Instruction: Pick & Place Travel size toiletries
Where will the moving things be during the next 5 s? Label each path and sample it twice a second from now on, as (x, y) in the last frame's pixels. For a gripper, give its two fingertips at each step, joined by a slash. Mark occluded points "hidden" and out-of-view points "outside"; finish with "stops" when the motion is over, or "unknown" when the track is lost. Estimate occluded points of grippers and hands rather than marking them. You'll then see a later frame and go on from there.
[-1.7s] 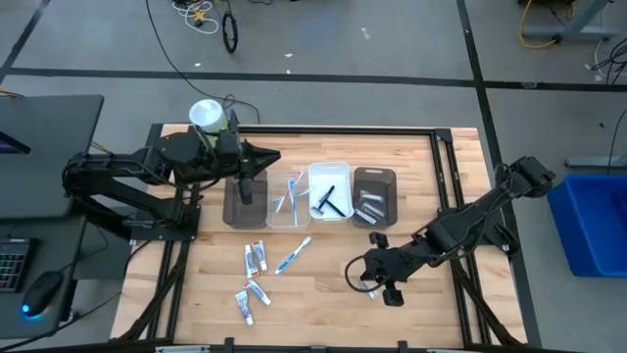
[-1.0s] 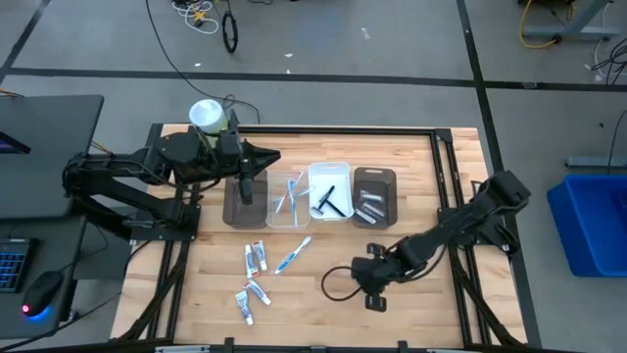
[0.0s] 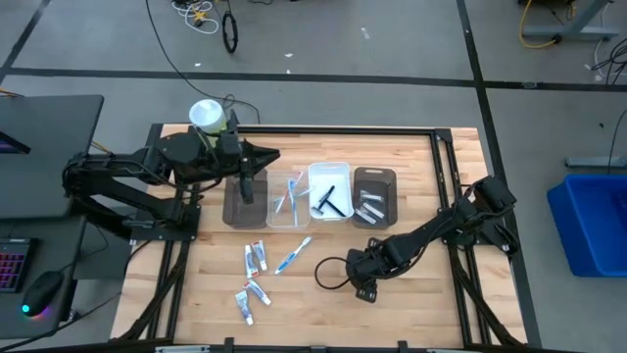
robot's right gripper: (361, 284)/(365, 267) (362, 289)/(366, 271) (361, 286)/(366, 269) (365, 280)/(367, 272) (367, 282)/(368, 277) (357, 273)/(357, 268) (363, 233)/(363, 228) (366, 197)/(366, 192) (374, 201)/(375, 197) (374, 202)/(374, 195) (370, 200)/(373, 186)

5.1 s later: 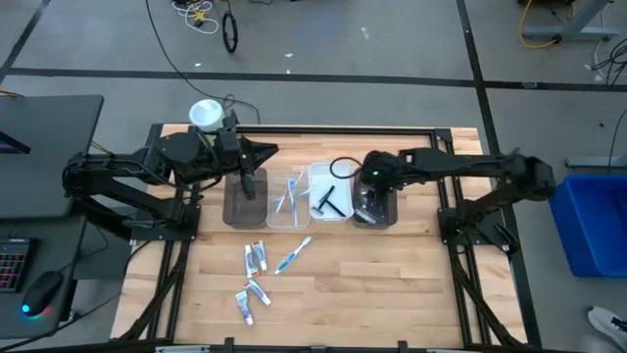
robot's left gripper: (278, 146)/(279, 149) (278, 146)/(279, 149) (278, 146)/(279, 149) (280, 152)/(281, 155) (295, 190)/(296, 193) (308, 231)/(308, 233) (309, 257)/(310, 259) (302, 251)/(307, 259) (291, 254)/(299, 265) (287, 251)/(294, 260) (287, 245)/(294, 252)
robot's right gripper: (366, 196)/(370, 183) (349, 204)/(350, 198) (335, 215)/(335, 210) (347, 197)/(346, 193) (360, 193)/(360, 189) (361, 195)/(361, 191) (362, 197)/(362, 193) (363, 198)/(363, 194) (366, 184)/(367, 181) (416, 121)/(419, 118) (414, 132)/(416, 129)

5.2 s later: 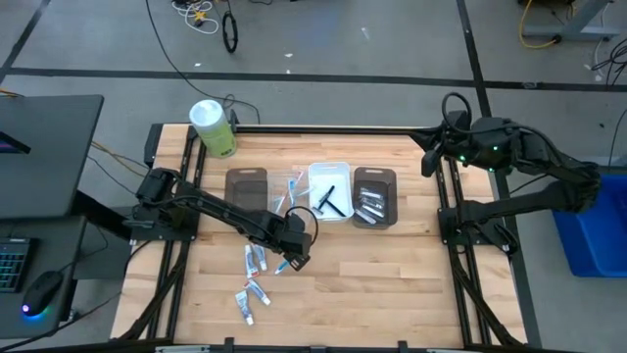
blue and white toothbrush: (293, 255) (293, 255) (293, 255) (293, 255) (293, 256) (293, 258) (295, 261) (303, 265) (309, 262) (311, 248) (306, 221)
robot's left gripper: (288, 243)/(295, 250) (298, 251)/(303, 259) (289, 254)/(299, 266) (286, 256)/(294, 267) (286, 259)/(293, 270) (287, 262)/(291, 266) (288, 265)/(290, 267) (295, 269)/(296, 271) (302, 266)/(303, 268) (302, 252)/(303, 254) (288, 221)/(289, 223)
robot's right gripper: (410, 133)/(412, 131) (424, 114)/(427, 112) (425, 120)/(427, 118) (416, 124)/(419, 121) (415, 124)/(417, 122) (414, 126)/(416, 123) (414, 126)/(416, 123) (410, 130)/(413, 127) (402, 138)/(403, 134) stops

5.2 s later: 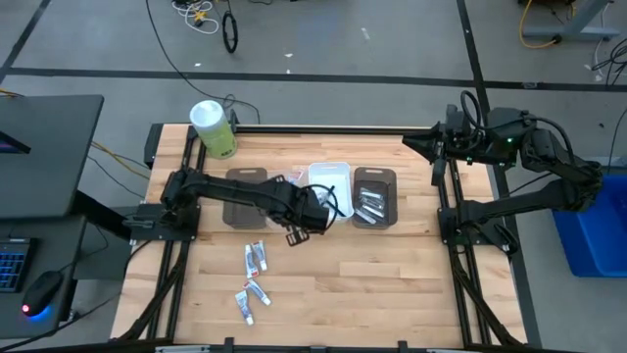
blue and white toothbrush: (305, 210) (293, 204) (284, 199) (284, 194) (286, 193) (286, 200) stops
robot's left gripper: (288, 209)/(288, 211) (275, 202)/(276, 204) (266, 199)/(267, 201) (284, 195)/(286, 196) (287, 195)/(289, 196) (285, 202)/(288, 203) (283, 198)/(296, 204) (282, 209)/(287, 218) (268, 230)/(268, 231) (256, 239)/(256, 240) (242, 254)/(242, 254)
robot's right gripper: (402, 140)/(403, 137) (402, 142)/(403, 138) (402, 141)/(403, 137) (402, 139)/(403, 136) (402, 139)/(403, 136) (402, 139)/(403, 136) (402, 140)/(403, 136) (402, 142)/(403, 138) (400, 146)/(401, 142) (401, 150)/(401, 147) (404, 151)/(404, 150)

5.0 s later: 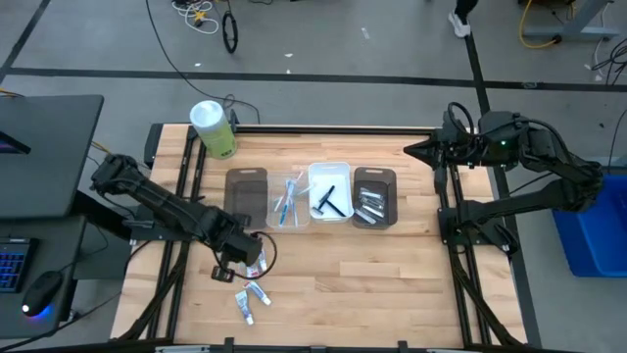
robot's left gripper: (242, 254)/(242, 254) (242, 259)/(240, 261) (249, 256)/(238, 266) (256, 255)/(243, 266) (250, 255)/(237, 263) (253, 258)/(241, 266) (253, 259)/(241, 267) (249, 264)/(241, 268) (247, 265)/(243, 267) (249, 265)/(245, 268) (258, 267)/(254, 270)

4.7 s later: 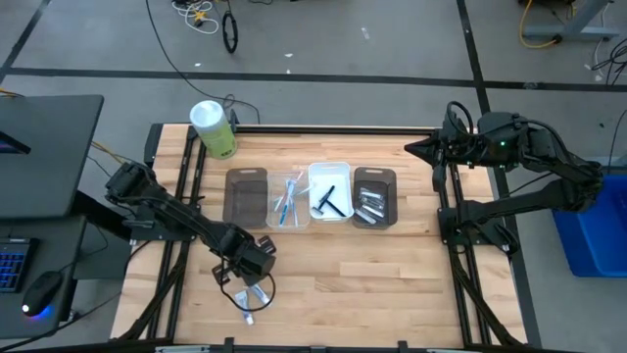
robot's left gripper: (254, 267)/(249, 270) (264, 263)/(260, 266) (264, 239)/(260, 243) (258, 201)/(255, 206) (257, 194)/(257, 199) (246, 194)/(248, 198) (245, 194)/(247, 198) (244, 191)/(248, 197) (244, 193)/(249, 203) (259, 195)/(261, 202) (265, 219)/(265, 221)

